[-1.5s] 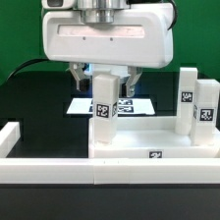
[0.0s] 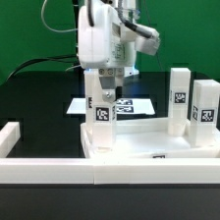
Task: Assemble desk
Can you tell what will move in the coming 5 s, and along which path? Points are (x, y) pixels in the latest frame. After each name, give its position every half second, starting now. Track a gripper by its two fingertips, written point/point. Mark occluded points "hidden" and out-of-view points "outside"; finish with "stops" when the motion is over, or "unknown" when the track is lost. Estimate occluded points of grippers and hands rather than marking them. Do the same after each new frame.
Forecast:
white desk leg: (179, 101) (179, 102) (180, 102) (180, 102) (180, 102) (180, 102) (181, 103) (183, 103) stops
gripper: (119, 98)/(114, 100) (123, 98)/(111, 102) (97, 97)/(115, 102) (93, 95)/(132, 98) (101, 96)/(119, 99) (108, 97)/(114, 100) (112, 98)/(109, 100) (99, 98)/(121, 100) (84, 99)/(119, 100) (87, 96)/(123, 96) (95, 95)/(110, 97)

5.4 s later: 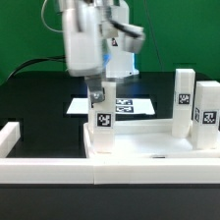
white desk leg: (98, 104) (98, 104) (98, 104) (99, 105) (101, 105) (103, 106) stops
white desk leg: (183, 103) (183, 103) (183, 103) (186, 104) (189, 105) (192, 106) stops
white desk leg: (207, 115) (207, 115) (207, 115) (208, 117) (210, 118) (211, 120) stops
white desk top: (154, 143) (154, 143) (154, 143) (155, 144) (157, 145) (158, 146) stops
gripper: (100, 96)/(100, 100) (102, 96)/(96, 102) (99, 99)/(118, 104) (88, 101)/(126, 102) (97, 101)/(112, 103) (107, 100)/(105, 105) (107, 101)/(102, 107) (101, 104)/(124, 110) (83, 105)/(123, 107) (93, 105)/(107, 107) (103, 104)/(100, 109)

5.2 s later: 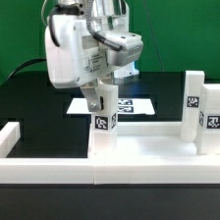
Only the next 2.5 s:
gripper: (105, 104)/(98, 109) (105, 103)/(113, 111) (98, 104)/(124, 110) (84, 102)/(118, 103) (90, 101)/(103, 104) (97, 99)/(93, 104)

